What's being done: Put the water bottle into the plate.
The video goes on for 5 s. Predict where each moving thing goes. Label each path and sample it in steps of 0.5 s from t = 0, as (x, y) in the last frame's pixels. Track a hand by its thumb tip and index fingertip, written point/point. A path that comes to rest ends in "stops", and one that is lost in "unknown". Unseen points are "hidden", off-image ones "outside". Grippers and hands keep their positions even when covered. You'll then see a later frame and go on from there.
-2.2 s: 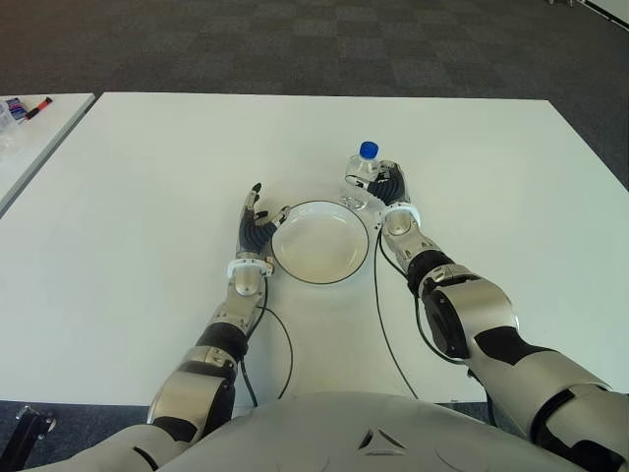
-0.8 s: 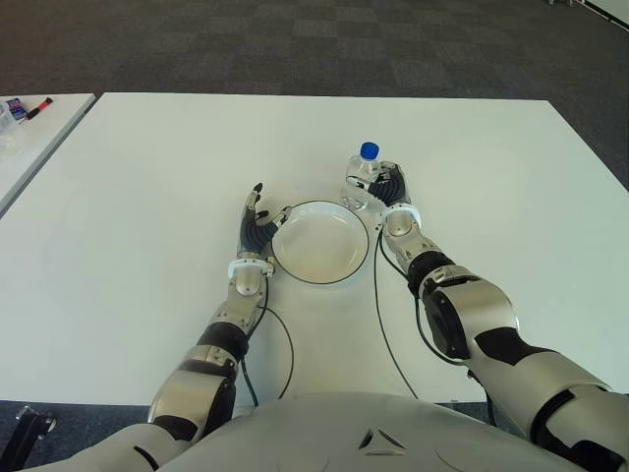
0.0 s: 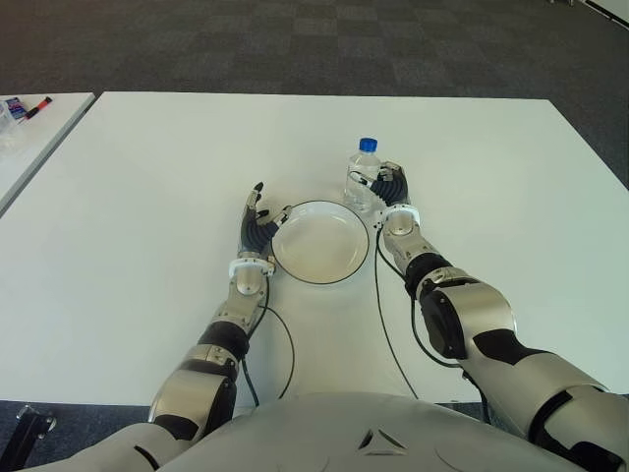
clear water bottle with blue cap: (362, 178) (362, 172) (360, 163) (358, 163) (347, 177) (333, 186) (326, 183) stops
right robot hand: (351, 174)/(375, 167) (352, 166)/(375, 162) (352, 158)/(375, 155) (352, 155)/(373, 152) (352, 150)/(369, 148) (349, 146)/(362, 146) (345, 149)/(358, 147) (343, 150)/(355, 147) (344, 150)/(357, 146) stops

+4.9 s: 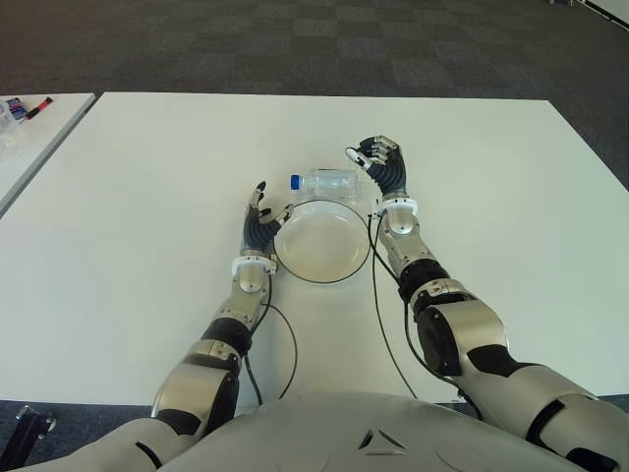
left robot hand: (292, 206)/(263, 182) (292, 206)/(263, 182) (296, 205)/(267, 182) (299, 206)/(270, 182) (304, 207)/(275, 183) (308, 207)/(279, 183) stops
right robot hand: (346, 149)/(360, 145) (345, 156)/(362, 147) (350, 143)/(371, 122) (353, 147)/(374, 125) (354, 151)/(374, 129) (358, 157)/(377, 135) (358, 160)/(375, 137) (357, 161)/(374, 138) (357, 162)/(374, 139) (357, 162)/(374, 141) (355, 165)/(372, 145)

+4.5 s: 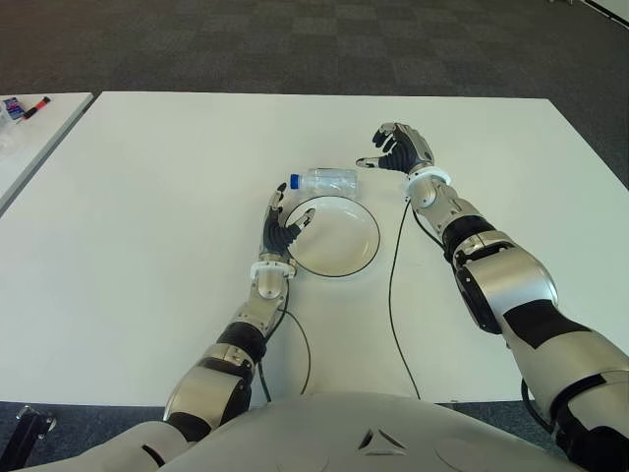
left robot hand: (313, 209)/(284, 183) (311, 210)/(281, 184) (308, 210)/(279, 186) (308, 210)/(279, 186) (309, 210)/(279, 186) (309, 209)/(280, 185) (307, 205)/(279, 181) (308, 199)/(281, 177) (309, 195)/(283, 173) (302, 197)/(280, 172) (297, 197)/(279, 170)
right robot hand: (357, 162)/(374, 141) (355, 165)/(372, 145) (352, 167)/(370, 149) (354, 168)/(371, 152) (355, 172)/(372, 157) (356, 175)/(374, 159) (357, 184)/(374, 168) (359, 188)/(377, 173) (362, 189)/(380, 174) stops

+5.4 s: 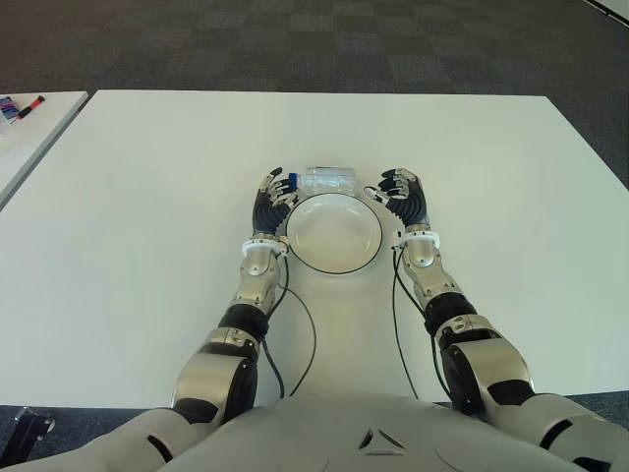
left robot hand: (297, 196)/(281, 168) (295, 194)/(280, 167) (296, 193)/(280, 165) (290, 191)/(275, 164) (285, 190)/(269, 163) (281, 192)/(264, 166) (277, 197)/(256, 174) (276, 202)/(251, 181) stops
right robot hand: (365, 189)/(382, 175) (364, 189)/(380, 176) (366, 187)/(382, 174) (367, 188)/(383, 175) (367, 190)/(383, 177) (362, 201)/(380, 183) (360, 208)/(382, 185) (361, 208)/(387, 182) (363, 207)/(390, 182) (365, 208)/(391, 182) (367, 212)/(393, 183)

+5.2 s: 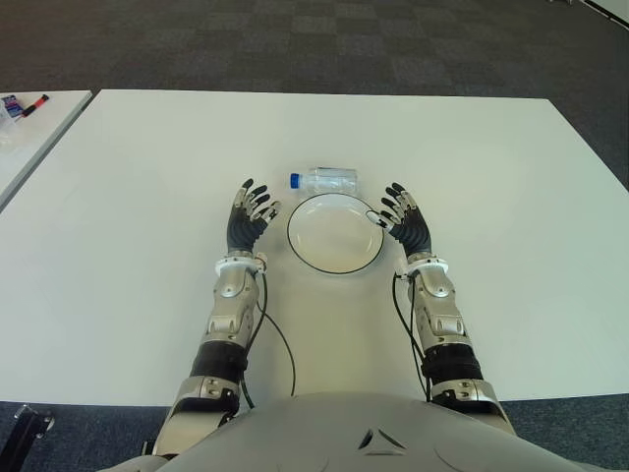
left robot hand: (279, 203)/(252, 179) (280, 204)/(253, 180) (283, 206)/(254, 183) (285, 208)/(255, 183) (287, 210)/(257, 183) (289, 212)/(259, 184) stops
right robot hand: (368, 213)/(393, 183) (368, 218)/(389, 187) (369, 222)/(388, 192) (369, 223)/(388, 193) (370, 225)/(387, 193) (370, 227)/(386, 196) (370, 231)/(383, 201) (369, 231)/(382, 200) stops

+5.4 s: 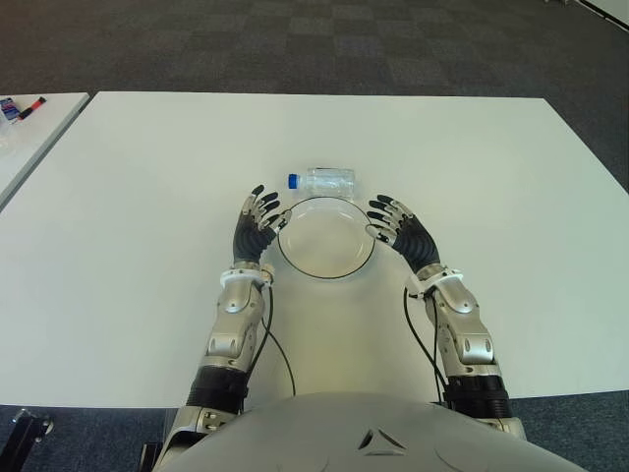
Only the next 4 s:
right robot hand: (367, 228)/(377, 197) (364, 213)/(374, 186) (358, 219)/(367, 190) (357, 216)/(367, 187) (355, 195)/(367, 165) (353, 185)/(366, 152) (351, 178)/(366, 141) (349, 171)/(366, 131) (351, 176)/(365, 134)

